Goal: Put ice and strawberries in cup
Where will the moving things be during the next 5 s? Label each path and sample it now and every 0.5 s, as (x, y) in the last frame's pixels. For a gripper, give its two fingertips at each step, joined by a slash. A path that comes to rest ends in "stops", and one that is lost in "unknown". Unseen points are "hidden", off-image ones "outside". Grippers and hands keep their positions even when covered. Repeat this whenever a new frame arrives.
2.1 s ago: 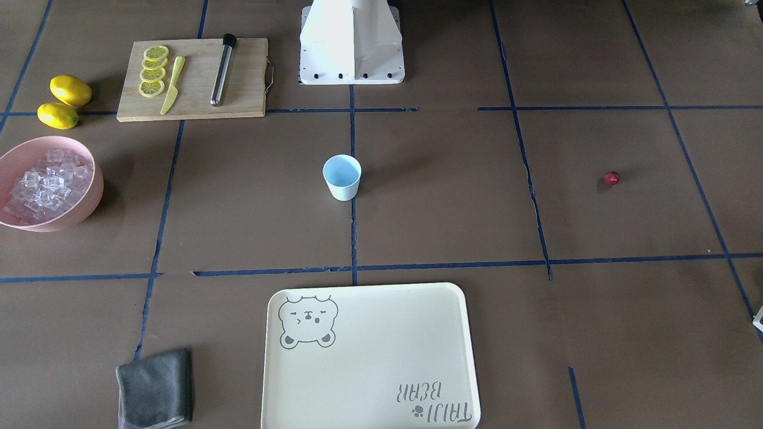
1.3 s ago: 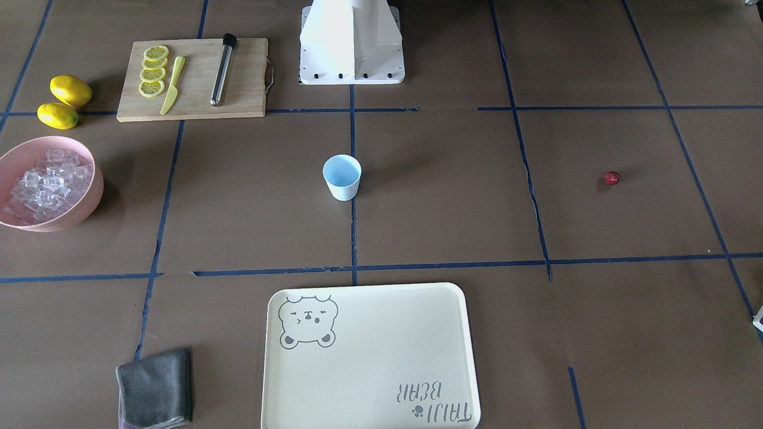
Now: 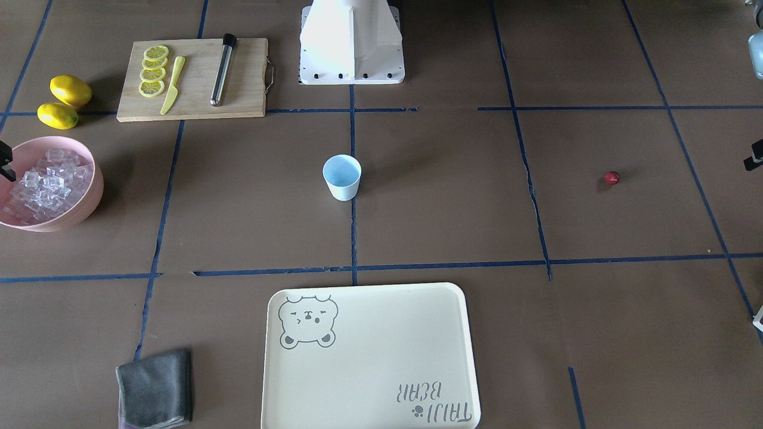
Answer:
clear ice cube: (33, 178) (33, 178) (33, 178) (33, 178) (33, 178) (33, 178) (33, 178) (33, 178) (33, 178) (74, 170) (119, 162)
robot's right gripper: (16, 178)/outside (44, 169)/outside (53, 166)/(8, 183) (50, 163)/(5, 180) (57, 166)/(18, 181) (62, 169)/(25, 184) (56, 170)/(20, 183) (50, 172)/(22, 183) (39, 176)/(27, 181) (24, 172)/(12, 176) (30, 153)/(16, 157)

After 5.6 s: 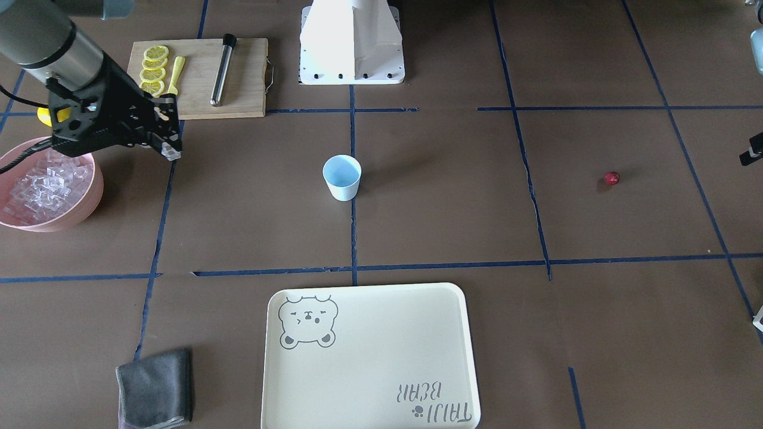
clear ice cube: (170, 153) (250, 154) (300, 163) (338, 171) (340, 176) (342, 180) stops
robot's left gripper: outside/(744, 161) outside/(744, 161) outside/(743, 159) outside/(743, 157) outside/(742, 158) outside/(738, 160) (747, 162)/(703, 163) (736, 159)/(691, 161) stops
robot's right gripper: (173, 148)/(161, 151) (274, 154)/(263, 157) (326, 168)/(316, 172) (346, 167)/(336, 170) (353, 163)/(329, 170) (347, 150)/(302, 159) (265, 157)/(215, 164) (167, 167)/(112, 181) (85, 166)/(28, 184) (64, 160)/(9, 177) (67, 167)/(16, 183)

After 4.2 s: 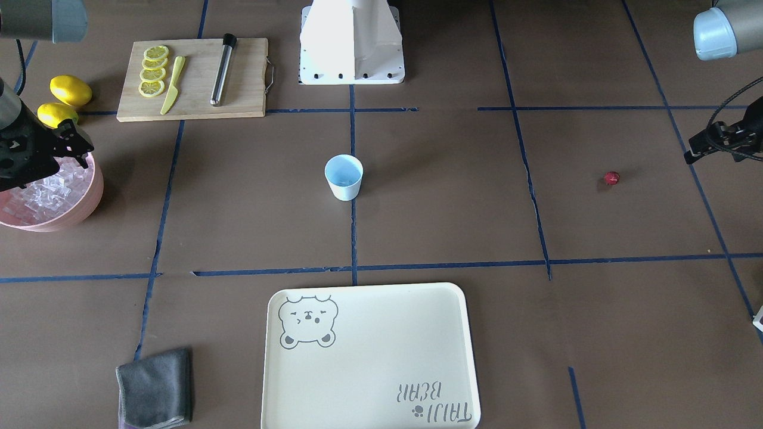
clear ice cube: (63, 182) (63, 182) (63, 182) (63, 182) (63, 182) (63, 182) (63, 182) (62, 183) (61, 183) (58, 177) (54, 169)
robot's right gripper: (73, 162)/(17, 180) (62, 163)/(9, 179) (72, 168)/(22, 184) (76, 170)/(29, 185) (78, 170)/(37, 183) (75, 170)/(38, 181) (72, 173)/(43, 182) (68, 176)/(39, 185) (65, 177)/(41, 185) (57, 179)/(42, 184) (47, 163)/(30, 168)

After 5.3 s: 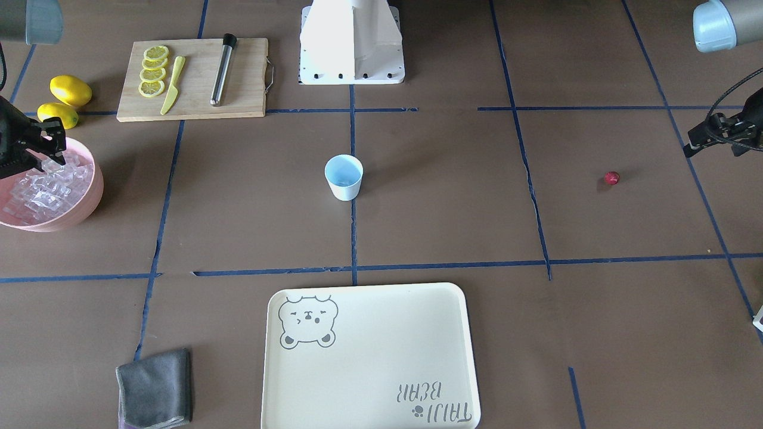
clear ice cube: (52, 164) (157, 168) (262, 171) (323, 174) (336, 176) (343, 179) stops
robot's right gripper: (60, 161)/(44, 166) (149, 170)/(133, 176) (280, 173)/(266, 178) (340, 161)/(327, 165) (347, 158)/(334, 162) (351, 160)/(325, 167) (289, 151)/(240, 160) (157, 170)/(102, 181) (52, 164)/outside (37, 184)/outside (52, 188)/outside

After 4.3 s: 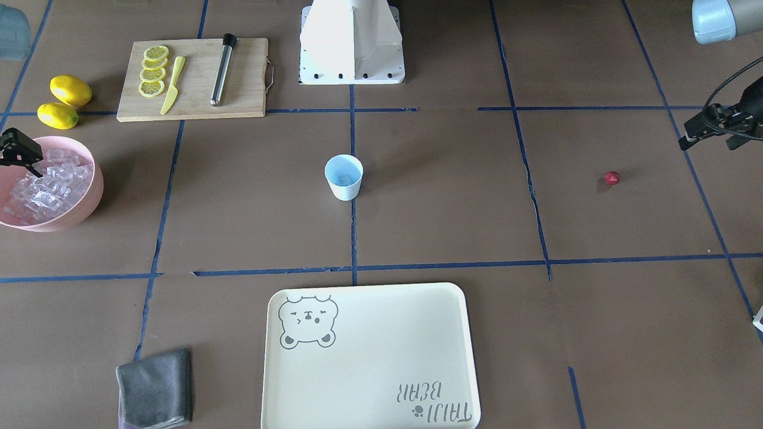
clear ice cube: (48, 198) (48, 198) (48, 198) (48, 198) (48, 198) (48, 198) (48, 198) (48, 198) (64, 191) (86, 183) (146, 175)
robot's right gripper: (38, 174)/outside (45, 189)/outside (61, 188)/(10, 204) (67, 190)/(19, 205) (63, 191)/(26, 203) (62, 194)/(36, 203) (57, 194)/(38, 201) (55, 194)/(37, 200) (56, 188)/(38, 194) (72, 173)/(54, 180) (186, 165)/(168, 173)

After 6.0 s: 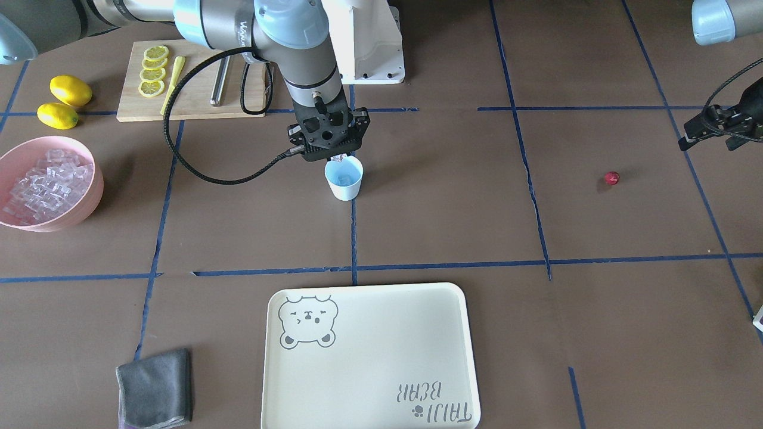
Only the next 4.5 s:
clear ice cube: (337, 158) (339, 165) (341, 172) (343, 179) stops
robot's left gripper: (727, 146)/(683, 146) (724, 145)/(680, 143) (723, 145)/(680, 144) (704, 147)/(661, 147) (660, 150)/(617, 155) (640, 166)/(599, 172) (638, 173)/(599, 177) (639, 173)/(601, 177) (638, 174)/(602, 179) (633, 176)/(602, 180)
robot's right gripper: (349, 158)/(332, 162) (354, 170)/(338, 174) (360, 164)/(329, 171) (349, 145)/(303, 152) (279, 155)/(229, 164) (245, 154)/(192, 165) (243, 154)/(191, 165) stops

